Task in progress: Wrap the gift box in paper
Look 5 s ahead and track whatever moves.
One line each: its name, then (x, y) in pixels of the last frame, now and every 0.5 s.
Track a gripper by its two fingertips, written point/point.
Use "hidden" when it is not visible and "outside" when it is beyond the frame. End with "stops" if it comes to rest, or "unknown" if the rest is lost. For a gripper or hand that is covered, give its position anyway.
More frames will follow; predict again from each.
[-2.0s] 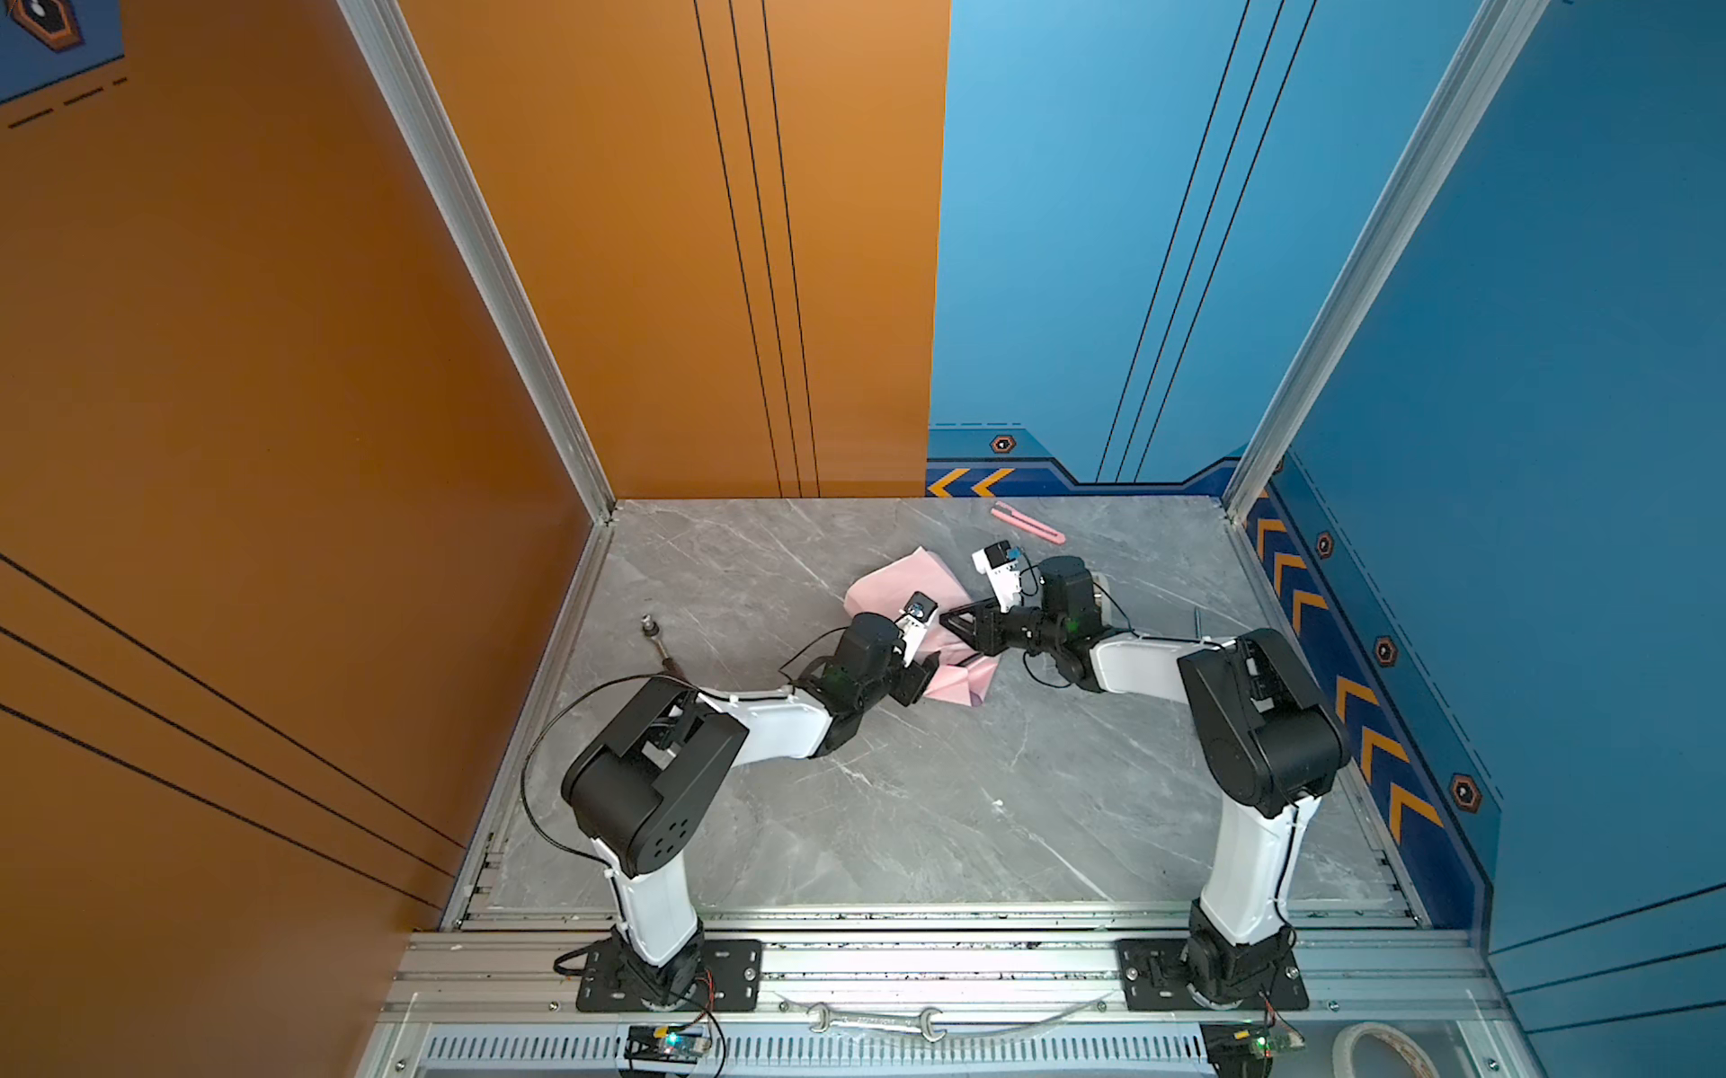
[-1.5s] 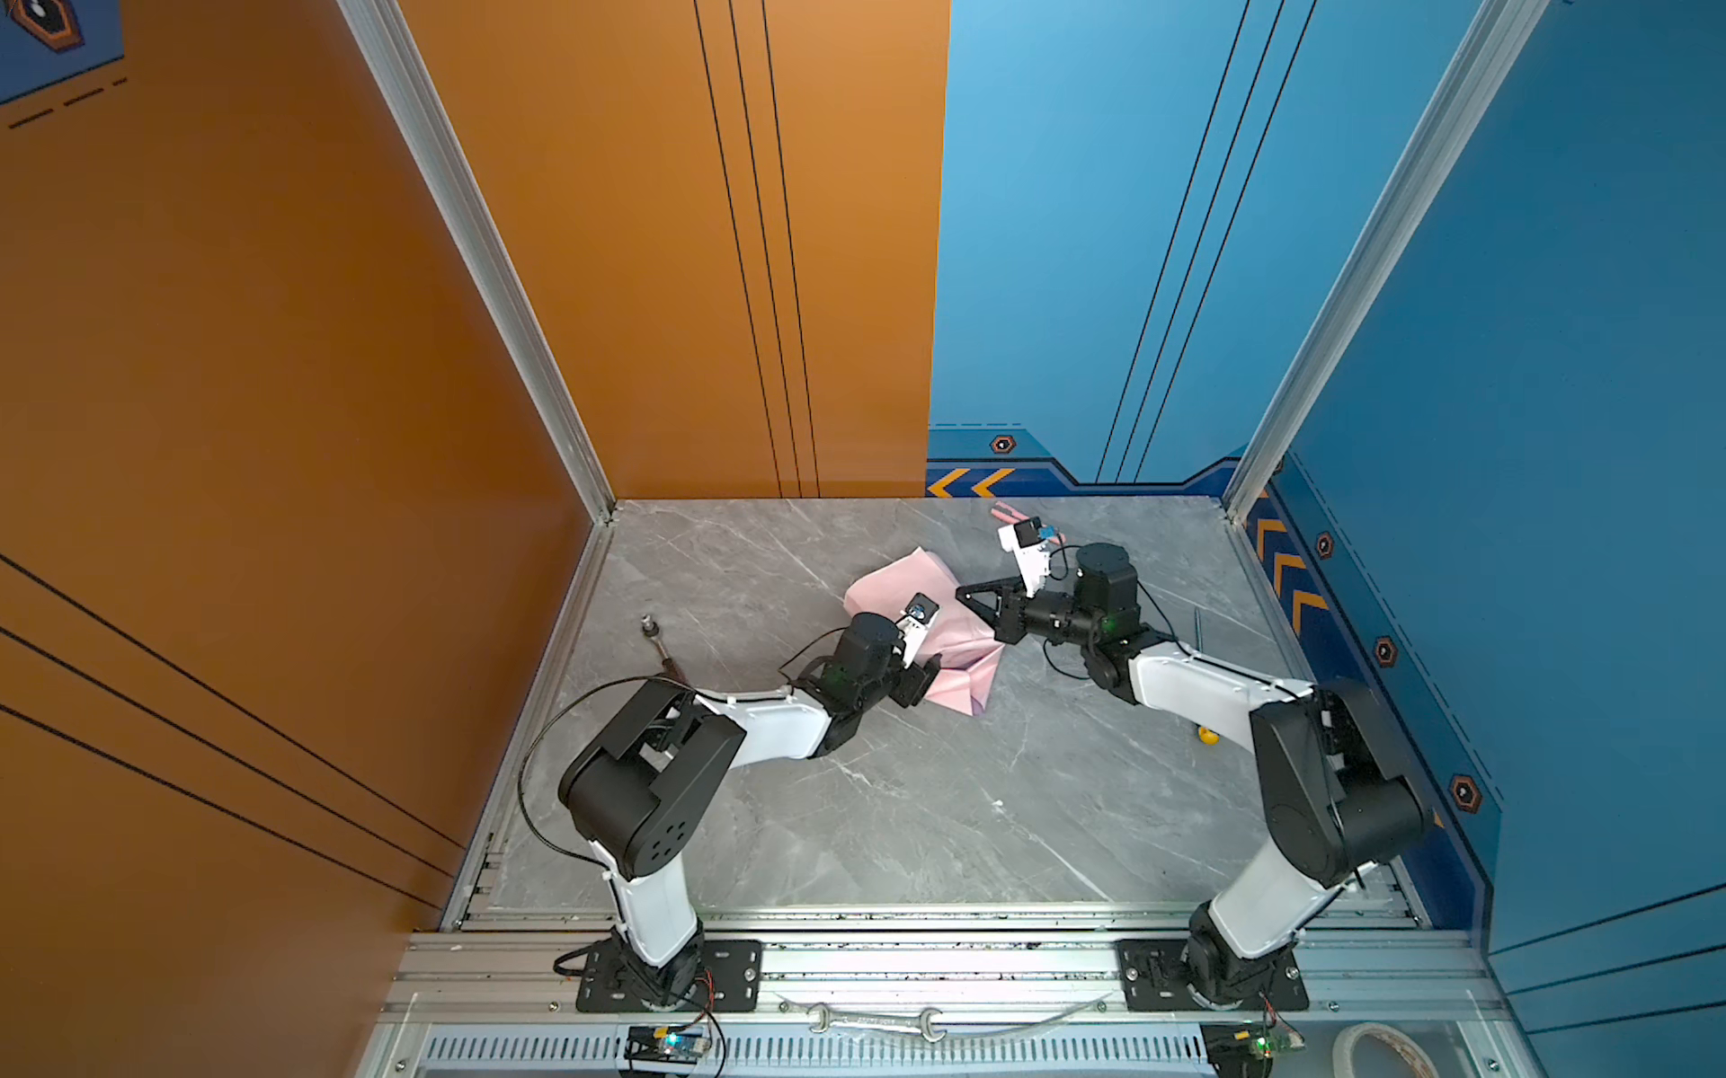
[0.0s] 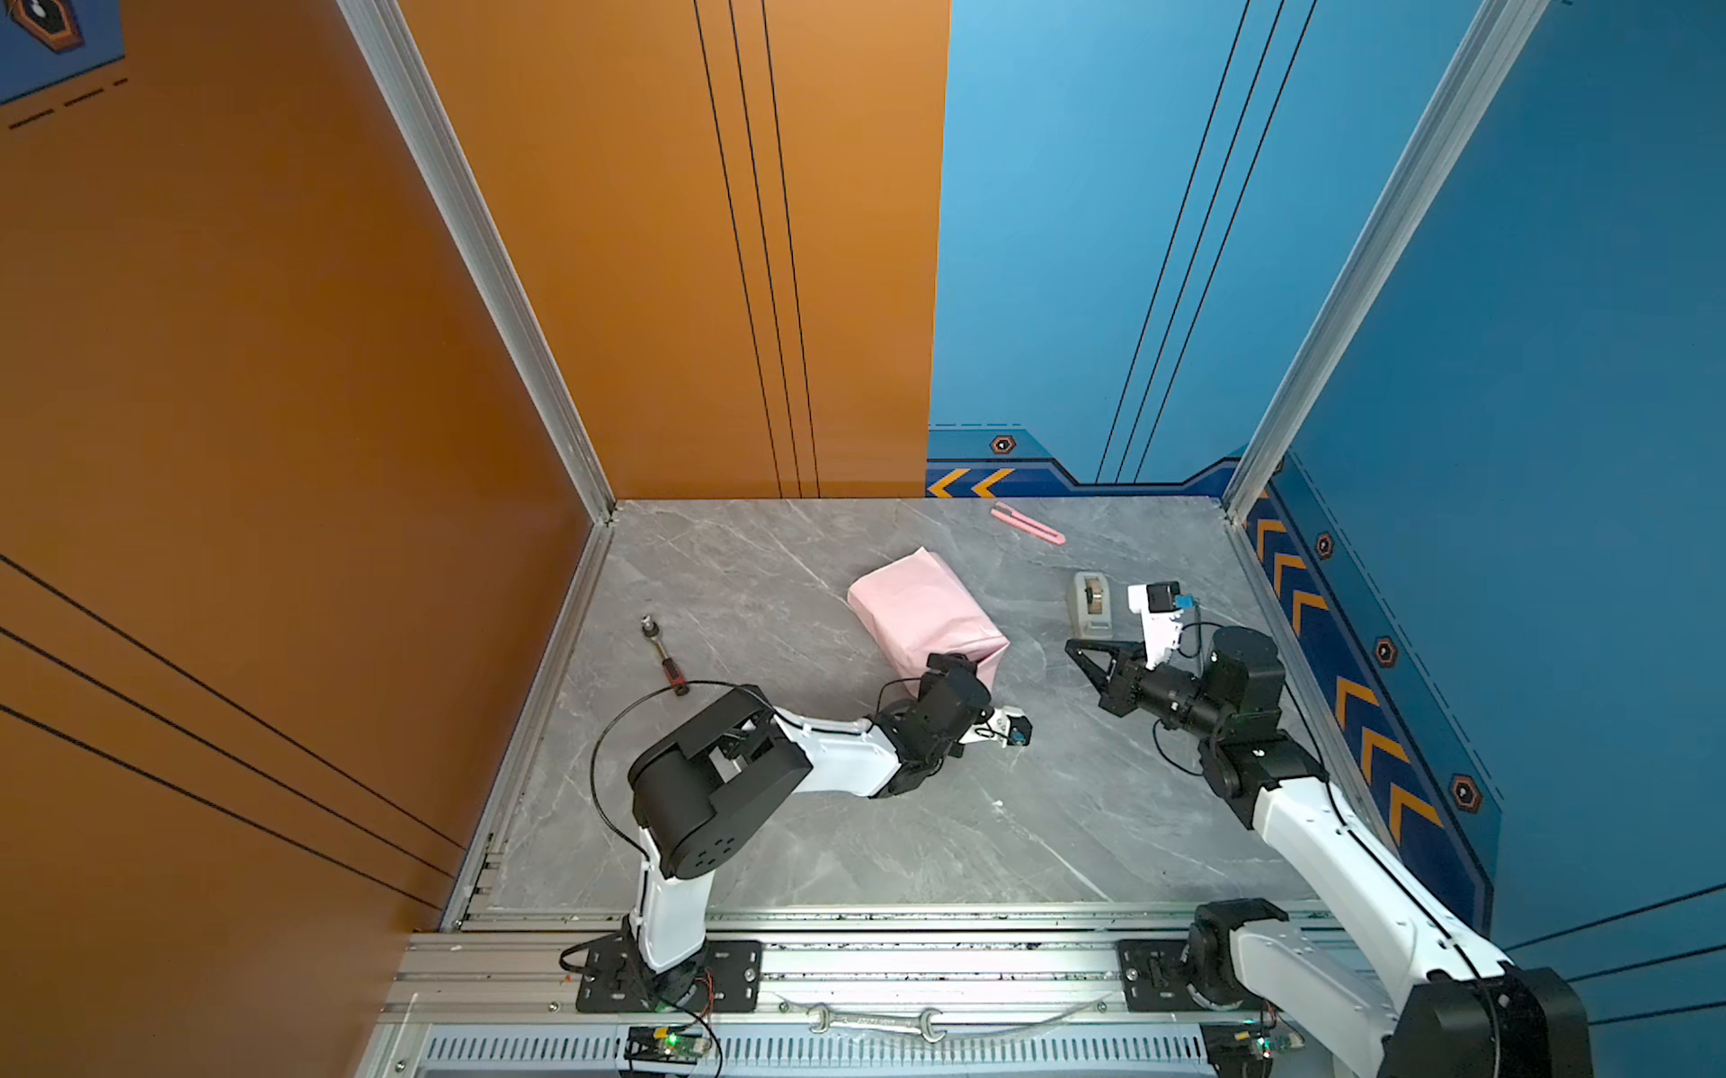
robot's left gripper: (962, 658)/(953, 715) (954, 645)/(952, 700) (950, 633)/(957, 687) (931, 622)/(944, 675) (908, 609)/(935, 660) stops
robot's right gripper: (1068, 645)/(1069, 645) (1073, 648)/(1073, 648) (1073, 649)/(1073, 649) (1072, 652)/(1073, 652) (1070, 654)/(1071, 654) (1045, 654)/(1046, 654) (990, 635)/(990, 635) (944, 627)/(944, 626) (934, 614)/(934, 614) stops

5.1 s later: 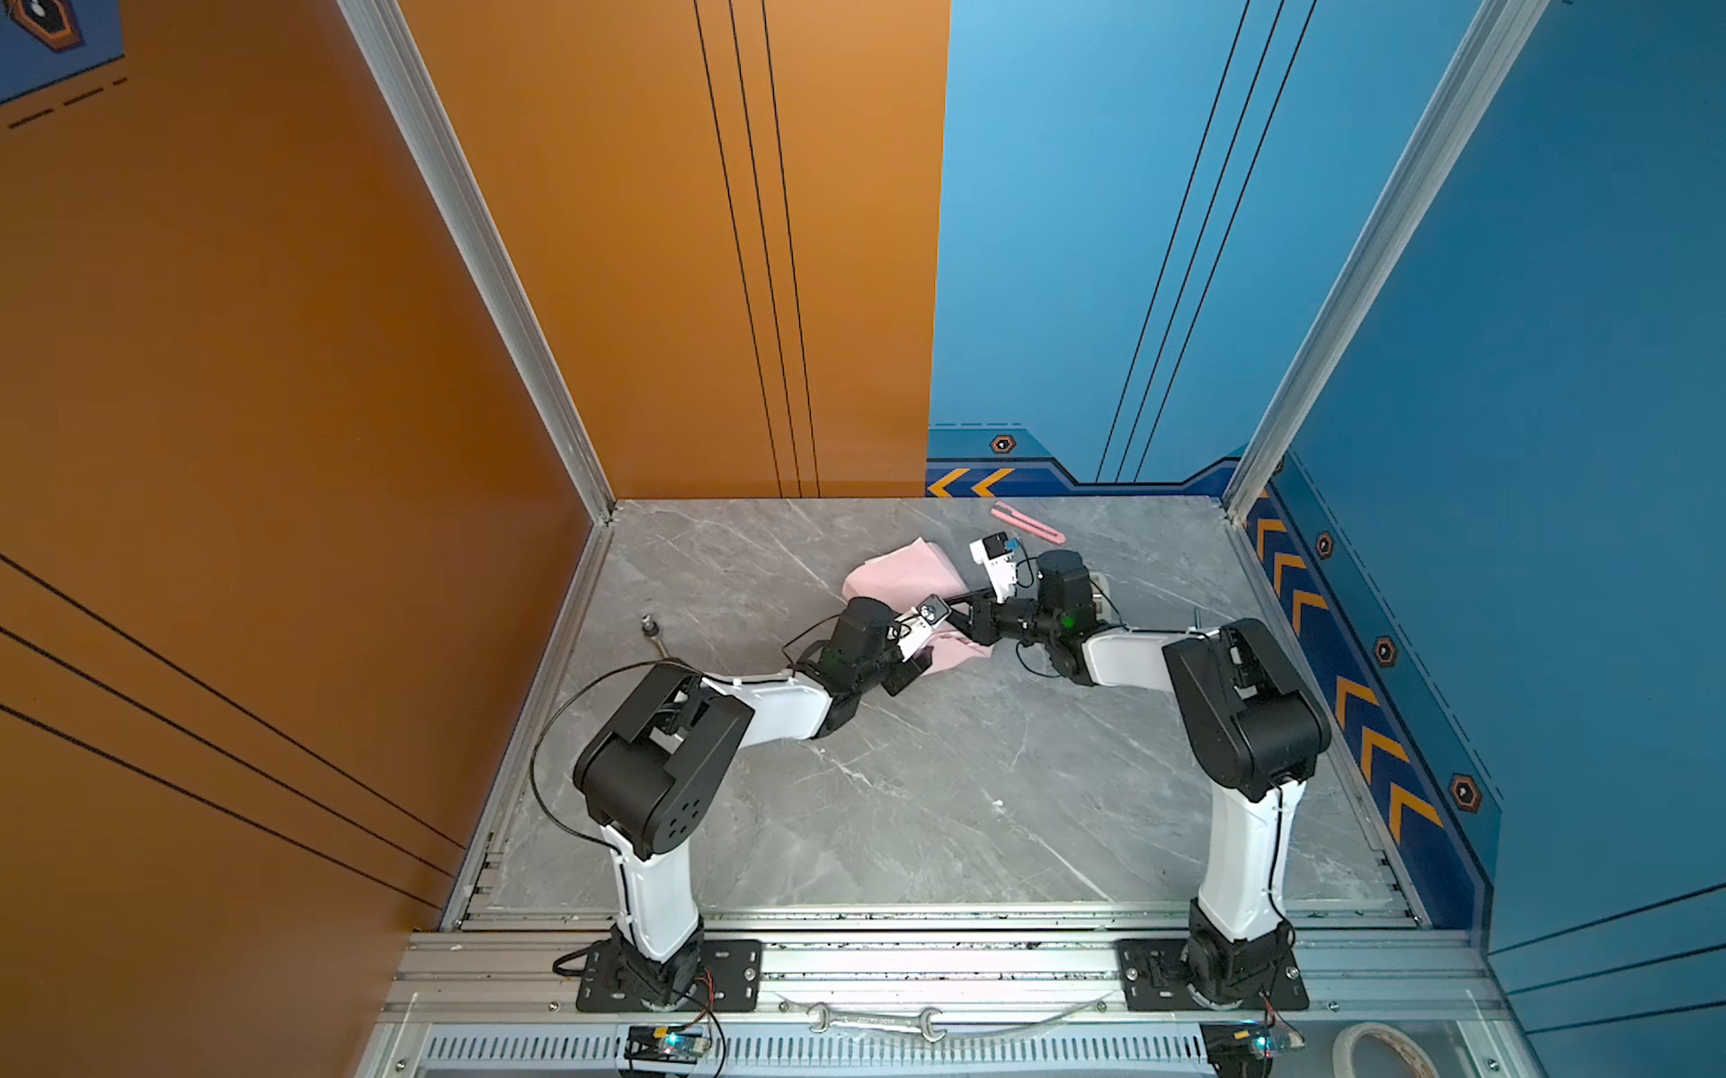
robot's right gripper: (935, 607)/(942, 605) (928, 619)/(952, 604) (935, 605)/(967, 590) (964, 604)/(981, 597) (954, 648)/(955, 648) (952, 648)/(952, 648) (953, 646)/(962, 644) (943, 606)/(946, 605) (949, 617)/(954, 617) (945, 619)/(950, 618) (957, 572)/(986, 573)

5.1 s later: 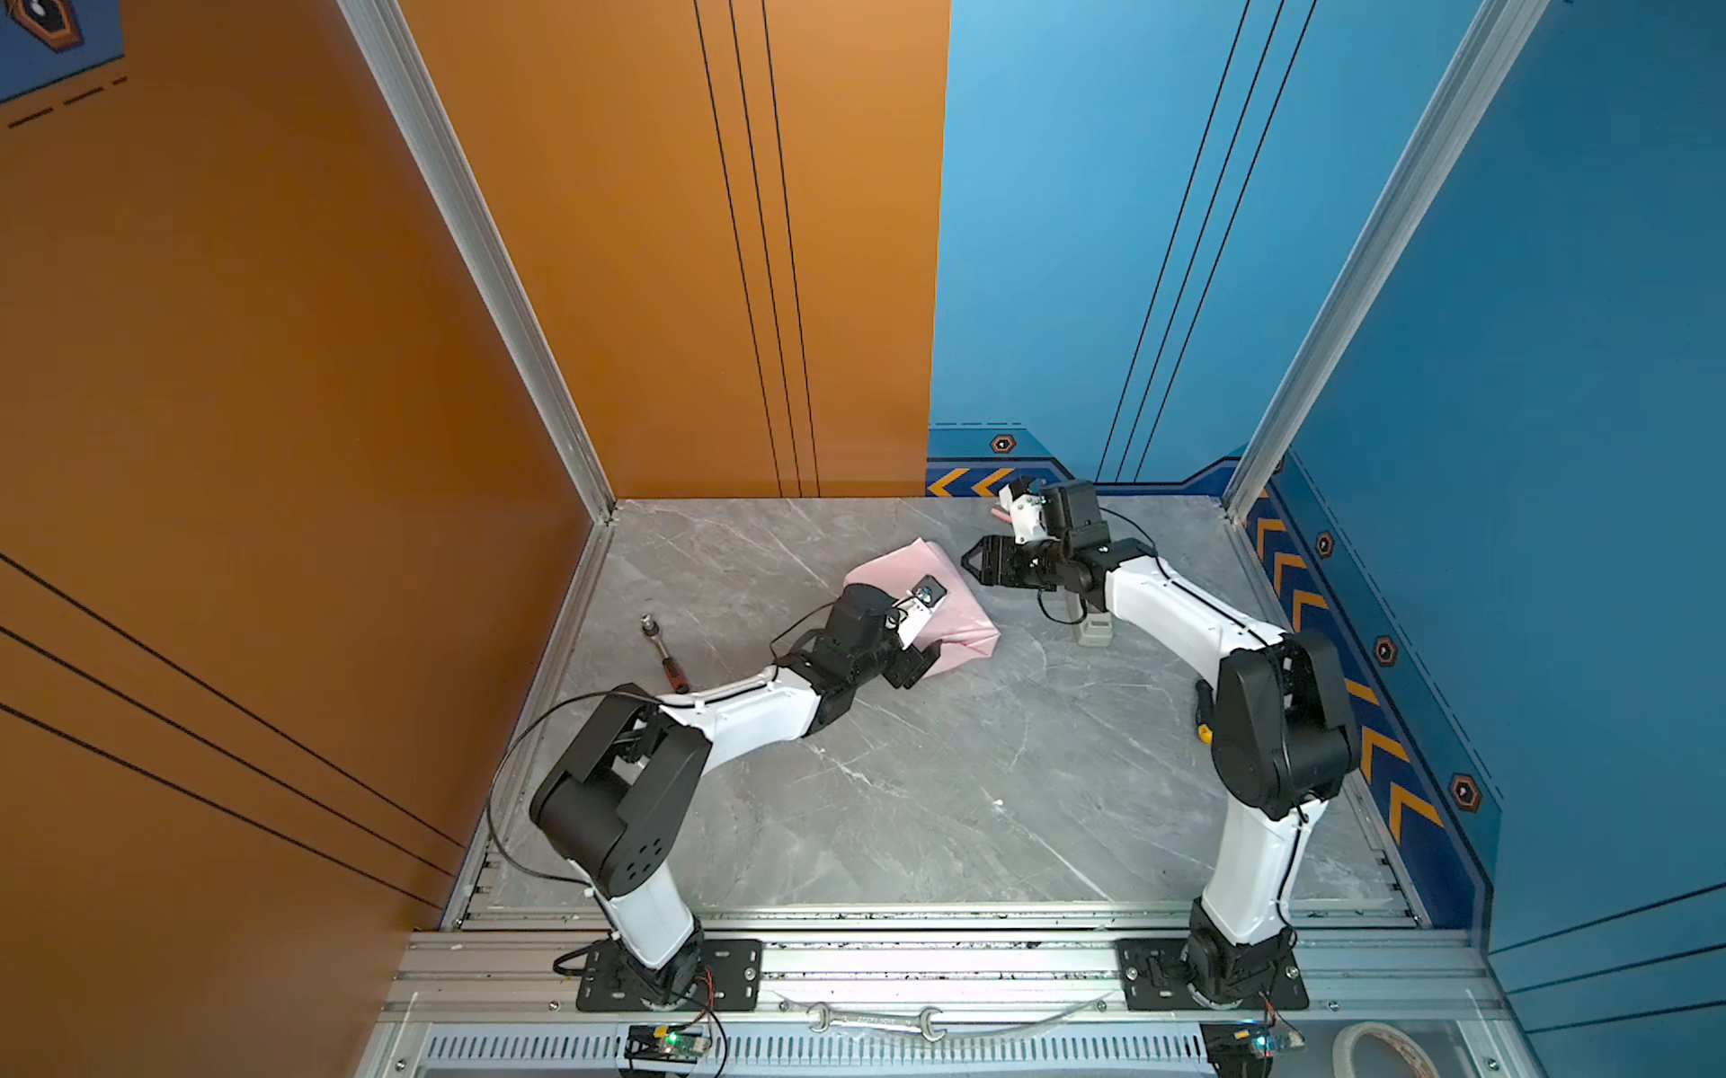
gift box in pink wrapping paper: (920, 609) (920, 614) (922, 617) (922, 617) (925, 617) (938, 620) (949, 628) (941, 658) stops
robot's left gripper: (904, 606)/(940, 642) (827, 597)/(884, 602) (853, 639)/(900, 625) (879, 637)/(915, 627) (883, 636)/(914, 628) (897, 628)/(922, 627) (903, 643)/(928, 652) (895, 688)/(922, 705) (874, 674)/(923, 701) (877, 656)/(919, 676) (890, 678)/(916, 693)
robot's right gripper: (962, 562)/(993, 565) (953, 621)/(983, 631) (960, 600)/(993, 613) (938, 624)/(967, 635) (941, 623)/(968, 635) (963, 634)/(979, 639) (976, 658)/(989, 655) (972, 698)/(986, 689) (972, 691)/(1006, 669) (957, 672)/(985, 654) (966, 695)/(979, 686)

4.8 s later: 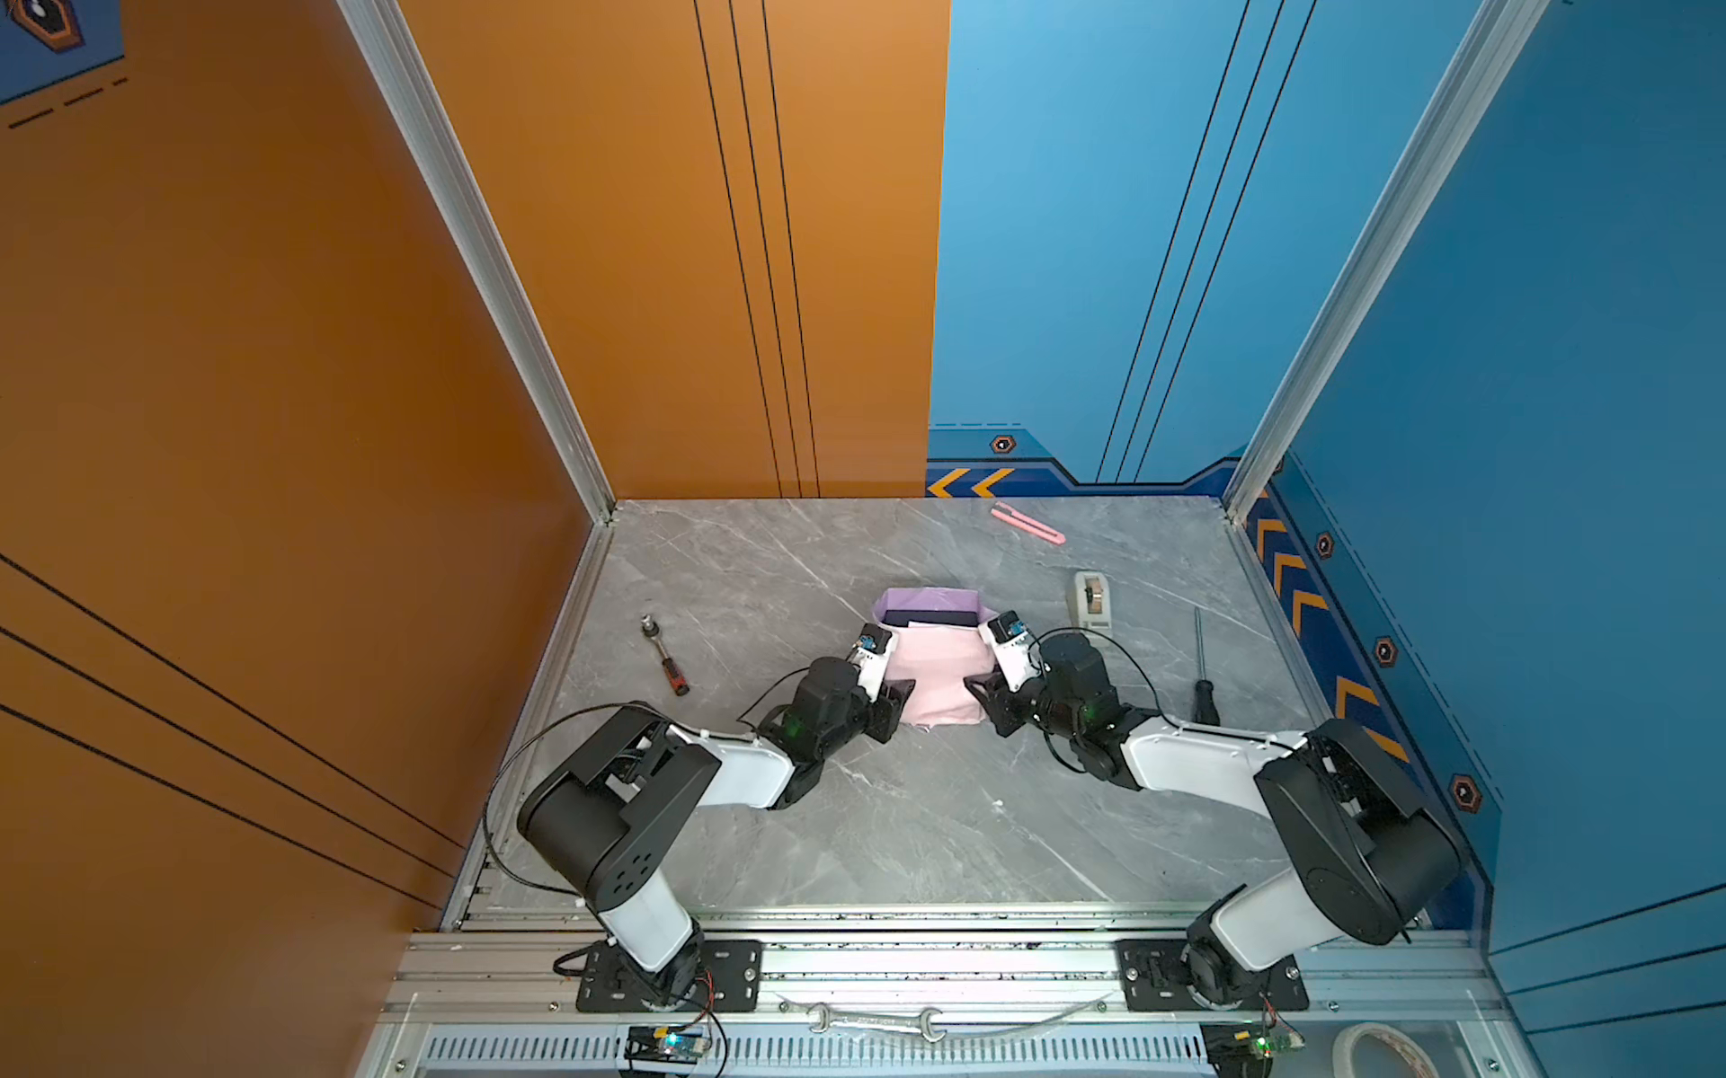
robot's left gripper: (889, 671)/(915, 686) (873, 675)/(917, 698) (869, 631)/(916, 650) (879, 626)/(915, 637) (886, 624)/(906, 628) (891, 624)/(898, 625) (887, 632)/(888, 633) stops
robot's right gripper: (965, 683)/(976, 676) (960, 691)/(992, 670) (957, 654)/(988, 636) (952, 636)/(981, 626) (962, 626)/(973, 624) (960, 634)/(981, 631) (971, 633)/(973, 633) (970, 647)/(971, 646) (975, 630)/(1008, 628) (1004, 637)/(1029, 646) (964, 637)/(991, 646)

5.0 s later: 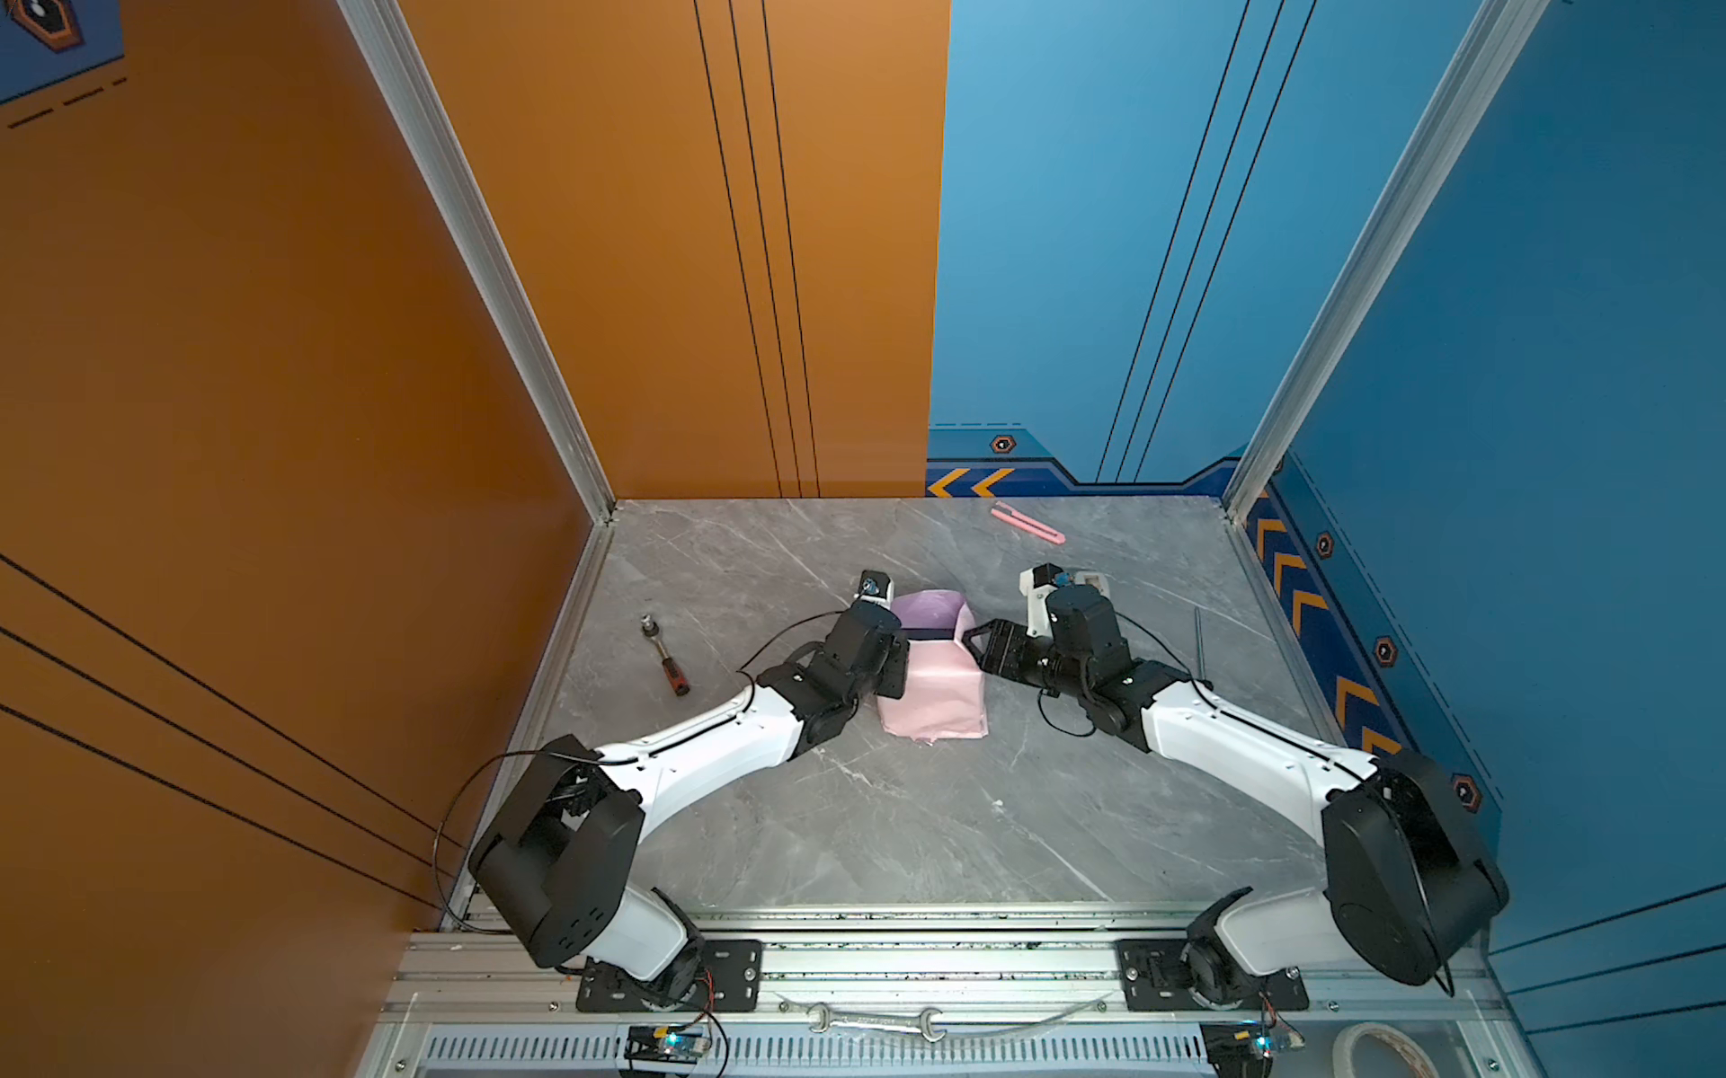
gift box in pink wrapping paper: (933, 668) (930, 668) (928, 668) (929, 669) (930, 671) (952, 682) (955, 687) stops
robot's left gripper: (888, 644)/(888, 644) (870, 638)/(904, 643) (801, 638)/(842, 630) (853, 644)/(888, 638) (881, 634)/(907, 633) (914, 645)/(925, 645) (881, 632)/(907, 631) (875, 647)/(899, 644) (868, 672)/(894, 675) (895, 659)/(918, 663) (922, 656)/(933, 659)

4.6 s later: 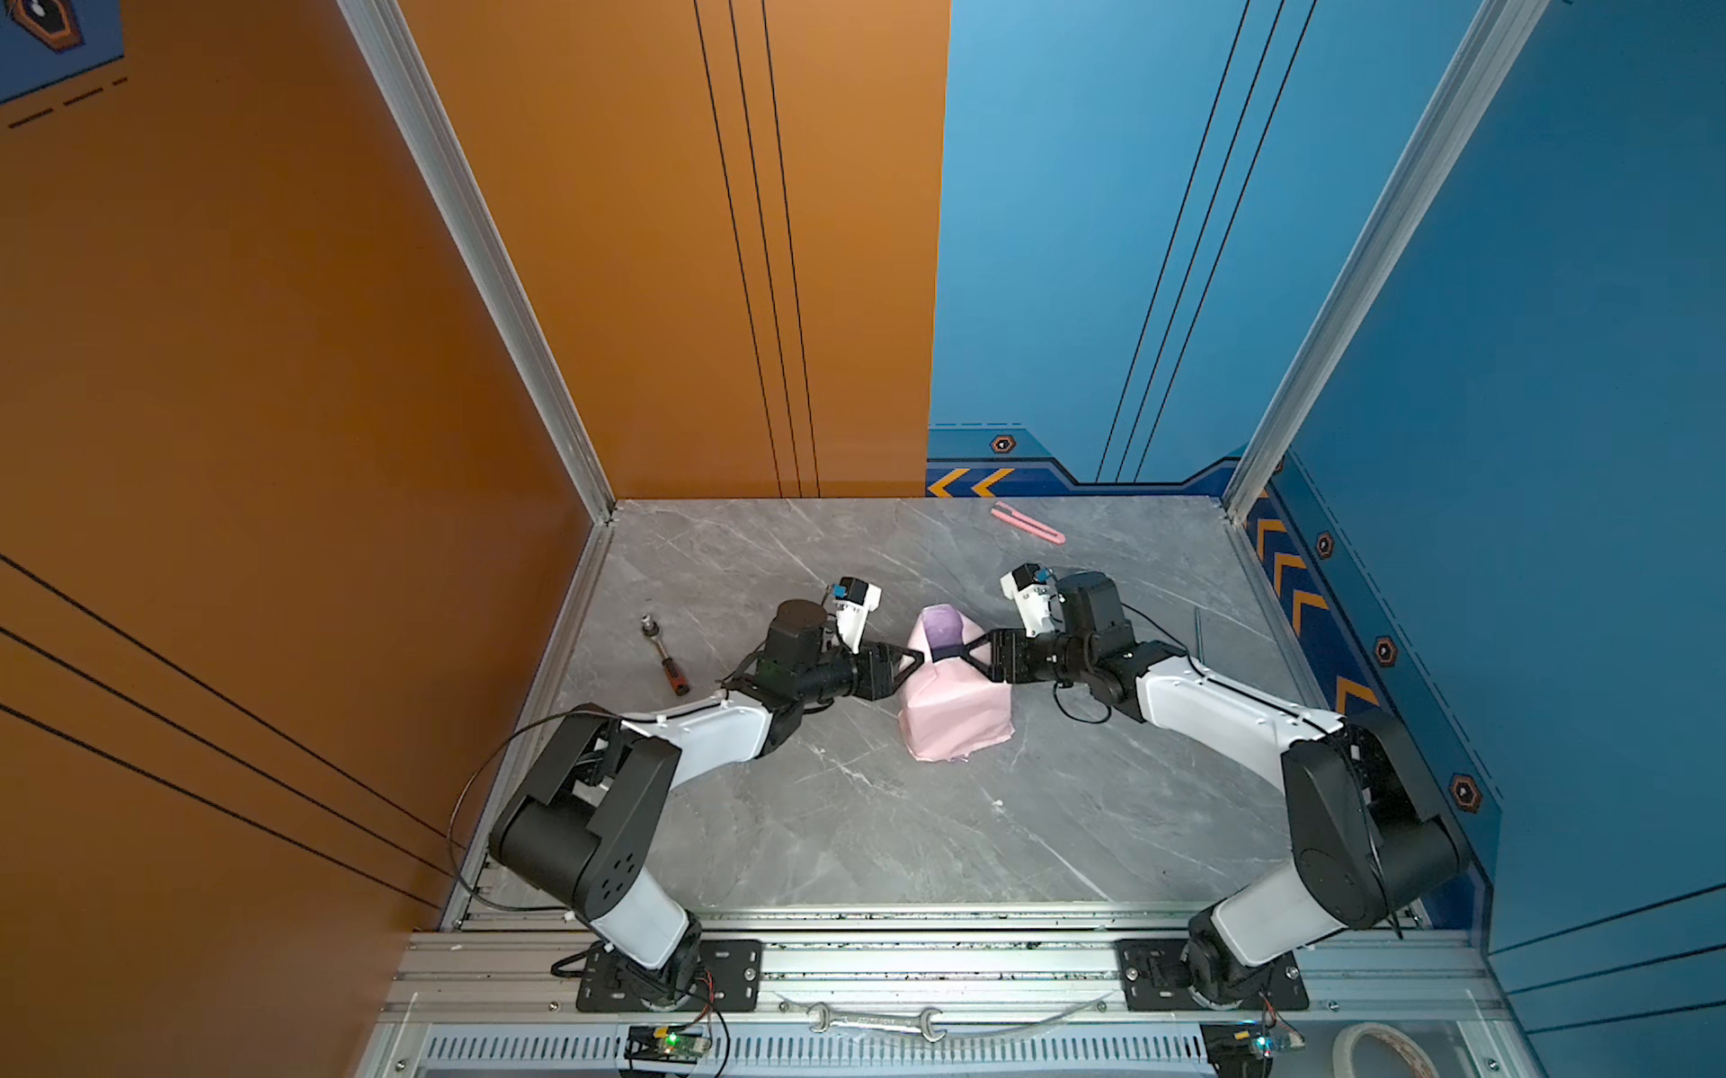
robot's left gripper: (902, 654)/(922, 658) (927, 655)/(935, 657) (941, 663)/(942, 663) (924, 655)/(931, 659) (873, 658)/(912, 671) (886, 719)/(929, 728) (910, 705)/(948, 710) (937, 700)/(939, 700) (941, 655)/(942, 655) (924, 666)/(925, 666) (891, 670)/(938, 676)
robot's right gripper: (962, 657)/(989, 656) (959, 661)/(984, 658) (962, 667)/(989, 664) (972, 675)/(1001, 675) (996, 664)/(1031, 663) (1002, 678)/(1046, 668) (998, 685)/(1032, 678) (1013, 679)/(1027, 677) (1025, 662)/(1027, 662) (1032, 676)/(1034, 676) (1027, 684)/(1060, 684)

